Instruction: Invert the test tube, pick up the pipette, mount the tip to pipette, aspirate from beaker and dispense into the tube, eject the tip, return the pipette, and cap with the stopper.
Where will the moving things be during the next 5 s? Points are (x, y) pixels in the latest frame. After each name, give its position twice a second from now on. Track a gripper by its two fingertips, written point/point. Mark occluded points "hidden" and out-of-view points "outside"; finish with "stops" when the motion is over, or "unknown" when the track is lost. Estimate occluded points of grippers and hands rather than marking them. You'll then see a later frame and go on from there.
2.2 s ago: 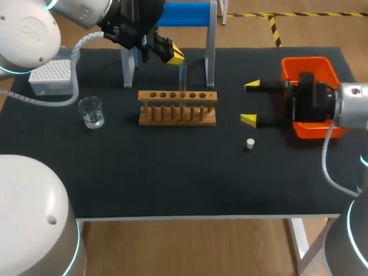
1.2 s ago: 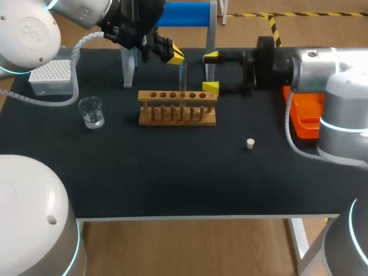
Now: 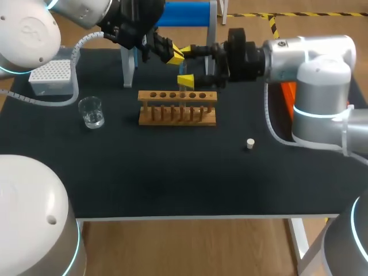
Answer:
blue pipette tip: (182, 69) (182, 69) (182, 69) (182, 69) (205, 80) (233, 93) (260, 104) (277, 110) (280, 113) stops
robot's left gripper: (182, 58)/(183, 60) (182, 58)/(183, 60) (182, 58)/(183, 60) (183, 58)/(183, 60) (182, 54)/(183, 64) (181, 47)/(185, 72) (181, 47)/(185, 72) (181, 47)/(185, 72) (181, 47)/(185, 72) (181, 47)/(185, 72) (154, 40)/(162, 63)
robot's right gripper: (175, 78)/(174, 56) (172, 73)/(171, 63) (170, 74)/(169, 65) (170, 70)/(170, 69) (174, 72)/(174, 70) (213, 91)/(212, 90) (252, 107)/(251, 105) (268, 112)/(268, 111) (270, 115)/(269, 114) stops

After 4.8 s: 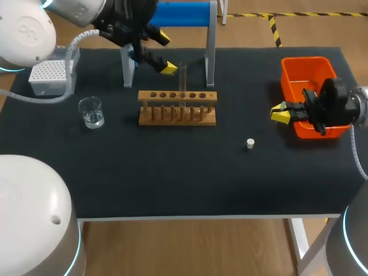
robot's left gripper: (171, 45)/(177, 69) (134, 37)/(144, 59) (113, 37)/(133, 55) (106, 41)/(133, 54) (107, 39)/(137, 49) (107, 45)/(137, 52) (107, 37)/(136, 41) (110, 28)/(139, 30) (115, 26)/(143, 28) stops

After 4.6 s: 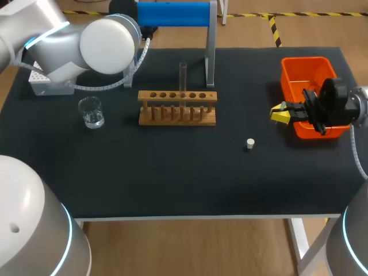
robot's left gripper: (115, 26)/(144, 28) (116, 25)/(145, 27) (114, 26)/(142, 26) (117, 23)/(145, 23) (122, 22)/(141, 22) (126, 21)/(140, 21) (128, 20)/(141, 20) stops

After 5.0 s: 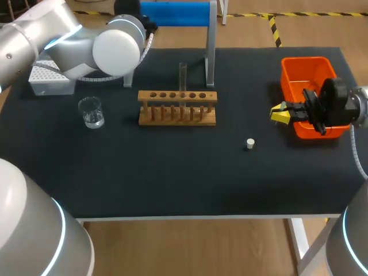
white and blue pipette: hidden hidden hidden hidden (126, 6) (122, 1) (124, 0) (134, 0) (138, 0) (139, 1) (152, 6)
robot's left gripper: (126, 18)/(142, 18) (130, 18)/(137, 18) (128, 6)/(135, 6) outside outside outside outside outside outside outside outside

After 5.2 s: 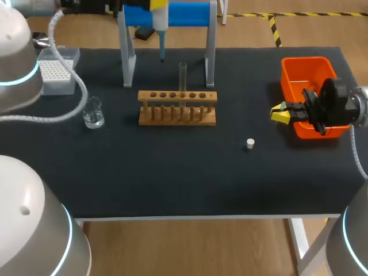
blue pipette tip: (280, 113) (280, 113) (280, 113) (280, 113) (280, 113) (280, 113) (280, 113) (280, 113) (280, 113) (263, 109) (235, 103)
white and blue pipette: (160, 10) (178, 17) (190, 22) (192, 24) (194, 29) (198, 32) stops
robot's left gripper: outside (192, 4)/(194, 10) (196, 5)/(198, 11) (196, 5)/(198, 11) (200, 13)/(202, 19) (205, 16)/(207, 22) stops
robot's right gripper: (270, 115)/(269, 113) (270, 115)/(269, 113) (270, 115)/(269, 113) (270, 115)/(269, 113) (270, 115)/(269, 113) (270, 115)/(269, 113) (270, 115)/(269, 113) (270, 115)/(269, 113) (270, 115)/(269, 113) (255, 110)/(254, 108) (223, 105)/(223, 103)

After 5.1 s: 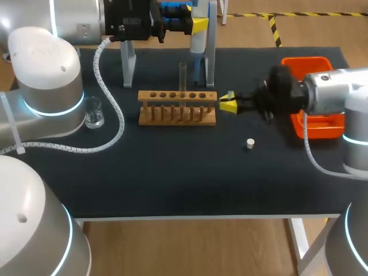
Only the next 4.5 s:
blue pipette tip: (229, 102) (220, 104) (218, 105) (218, 105) (218, 105) (217, 104) (212, 102) (201, 97) (194, 94) (192, 91)
robot's right gripper: (219, 105)/(218, 103) (207, 107)/(207, 105) (207, 107)/(207, 105) (207, 107)/(207, 105) (207, 107)/(207, 105) (207, 107)/(207, 105) (201, 103)/(201, 101) (190, 99)/(190, 97) (183, 95)/(183, 94) (182, 91)/(182, 90)

